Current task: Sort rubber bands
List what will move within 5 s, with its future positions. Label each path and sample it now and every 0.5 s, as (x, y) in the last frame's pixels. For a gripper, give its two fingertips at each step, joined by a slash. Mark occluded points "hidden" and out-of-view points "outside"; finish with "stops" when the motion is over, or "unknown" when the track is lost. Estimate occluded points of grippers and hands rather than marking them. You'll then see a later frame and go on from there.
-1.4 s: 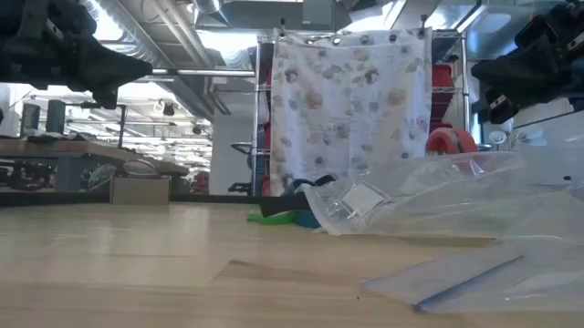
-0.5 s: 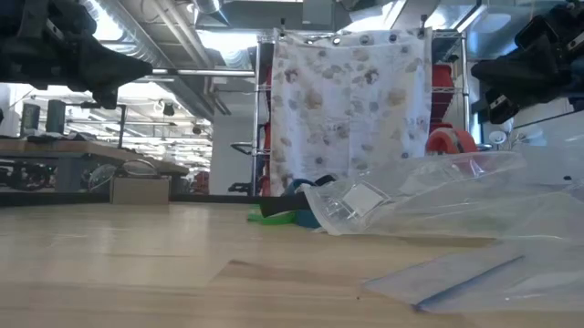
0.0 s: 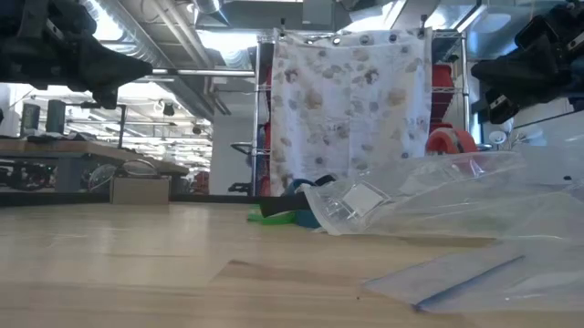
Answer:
clear plastic bag: (411, 192) (411, 192) (411, 192) (411, 192) (411, 192) (411, 192) (408, 191) (400, 188) (395, 185) (396, 183) (402, 175)
robot's left gripper: (151, 69)/(151, 69) (151, 69)/(151, 69) (151, 69)/(151, 69) (150, 18)/(150, 18) (228, 62)/(228, 62) (295, 152)/(296, 152) (307, 204)/(323, 184) (294, 201)/(308, 185) (297, 199)/(309, 184) (300, 196)/(311, 182) (303, 193)/(315, 178)
robot's right gripper: (472, 73)/(472, 74) (472, 73)/(472, 74) (472, 73)/(472, 74) (472, 73)/(472, 74) (472, 69)/(471, 70) (462, 69)/(462, 70) (454, 110)/(445, 117) (430, 130)/(421, 138) (431, 174)/(420, 181) (425, 197)/(415, 200) (419, 193)/(411, 196)

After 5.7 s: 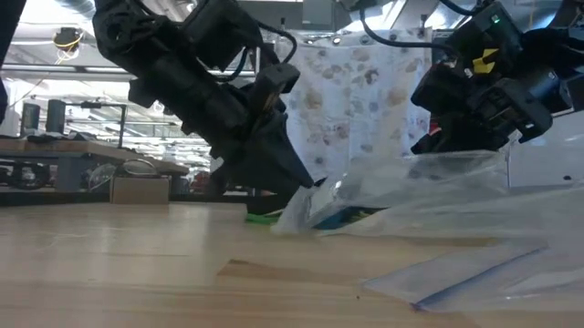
clear plastic bag: (398, 186) (401, 187) (385, 153) (384, 146) (383, 139) (355, 138) (352, 141) (352, 146) (352, 153) (354, 155) (359, 150)
robot's left gripper: (302, 195)/(309, 187) (321, 198)/(321, 198) (335, 104)/(335, 104) (351, 76)/(351, 76) (351, 76)/(352, 75) (336, 60)/(342, 48) (348, 65)/(353, 57) (343, 71)/(344, 69) (325, 91)/(326, 89) (332, 82)/(333, 80) (338, 75)/(339, 73)
robot's right gripper: (411, 184)/(403, 188) (410, 183)/(402, 187) (401, 48)/(391, 63) (369, 54)/(363, 67) (356, 62)/(355, 63) (354, 68)/(354, 68) (354, 68)/(354, 68) (352, 68)/(352, 68) (346, 49)/(346, 49) (355, 48)/(354, 52) (343, 69)/(339, 78)

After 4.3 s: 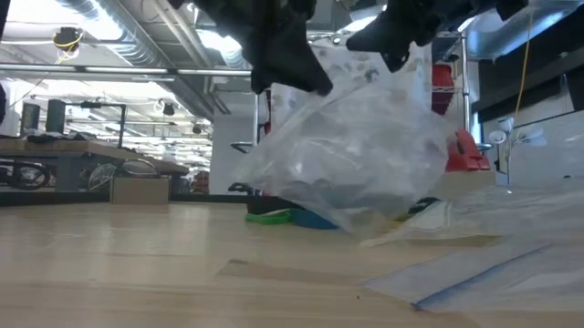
clear plastic bag: (352, 157) (357, 152) (362, 148) (361, 146) (357, 147) (359, 142) (360, 142) (377, 145) (387, 146) stops
robot's left gripper: (327, 88)/(328, 87) (336, 78)/(337, 76) (339, 74)/(340, 72) (336, 78)/(337, 76) (320, 94)/(321, 92) (297, 110)/(298, 108) (299, 109)/(300, 107) (322, 87)/(329, 76) (334, 97)/(338, 88) (334, 106)/(339, 100) (343, 114)/(348, 109)
robot's right gripper: (348, 50)/(348, 50) (349, 56)/(345, 68) (338, 65)/(337, 69) (336, 78)/(336, 78) (345, 78)/(345, 78) (362, 70)/(362, 70) (366, 70)/(366, 70) (364, 75)/(364, 75) (365, 74)/(365, 74) (364, 72)/(364, 72) (362, 68)/(362, 68)

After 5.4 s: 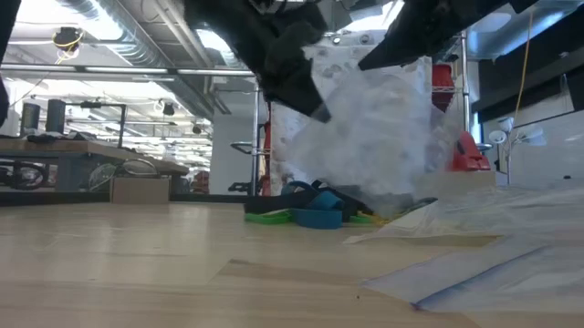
clear plastic bag: (371, 142) (350, 123) (350, 122) (349, 123) (344, 126) (336, 129) (292, 134) (266, 146) (275, 149) (274, 150) (244, 156)
wide black rubber band: (304, 200) (301, 200) (300, 200) (299, 200) (297, 200) (292, 200) stops
robot's left gripper: (327, 116)/(327, 116) (312, 87)/(312, 87) (310, 88)/(310, 88) (312, 86)/(312, 86) (307, 93)/(307, 93) (298, 96)/(298, 96) (265, 73)/(265, 73) (234, 121)/(234, 121) (266, 134)/(266, 134) (261, 136)/(261, 136) (224, 142)/(224, 142)
robot's right gripper: (360, 69)/(359, 69) (345, 47)/(338, 42) (317, 65)/(310, 56) (320, 80)/(313, 72) (328, 82)/(327, 81) (324, 77)/(324, 77) (290, 78)/(290, 78) (254, 163)/(254, 163) (253, 171)/(253, 171) (257, 177)/(257, 177) (234, 149)/(234, 149)

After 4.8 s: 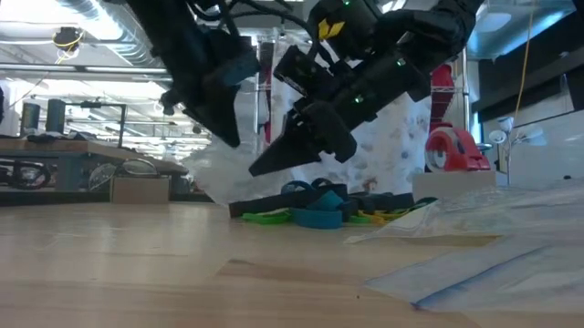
clear plastic bag: (248, 156) (237, 157) (226, 158) (223, 156) (219, 155) stops
wide black rubber band: (291, 200) (291, 200) (291, 200) (291, 200) (291, 200) (291, 200) (292, 200) (293, 200) (293, 201) (293, 201) (307, 183)
robot's left gripper: (236, 142)/(236, 142) (221, 134)/(221, 134) (226, 128)/(226, 128) (221, 131)/(221, 131) stops
robot's right gripper: (252, 171)/(252, 171) (218, 165)/(218, 165) (234, 181)/(235, 181) (278, 146)/(276, 142) (341, 155)/(334, 152) (335, 171)/(332, 170) (334, 192)/(333, 190) (340, 136)/(340, 136) (333, 178)/(335, 178) (330, 200)/(332, 199) (331, 180)/(331, 180)

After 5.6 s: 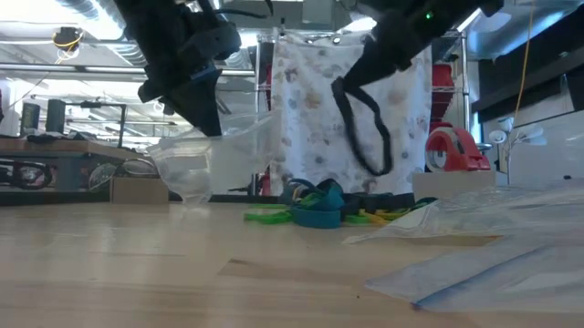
clear plastic bag: (214, 155) (217, 154) (221, 152) (224, 151) (244, 149) (280, 144) (290, 138) (292, 132) stops
wide black rubber band: (362, 127) (352, 108) (342, 90) (332, 72) (327, 55) (317, 39) (300, 23) (289, 32) (290, 30) (295, 16) (288, 13)
robot's left gripper: (218, 136)/(218, 136) (227, 132)/(227, 132) (227, 132)/(227, 132) (227, 132)/(227, 132) (244, 129)/(244, 129) (281, 108)/(281, 108) (288, 102)/(288, 102) (287, 88)/(287, 88) stops
robot's right gripper: (337, 90)/(337, 91) (332, 70)/(332, 70) (325, 48)/(325, 48) (326, 49)/(326, 49) (314, 24)/(314, 24) outside outside (285, 8)/(285, 8) outside outside outside

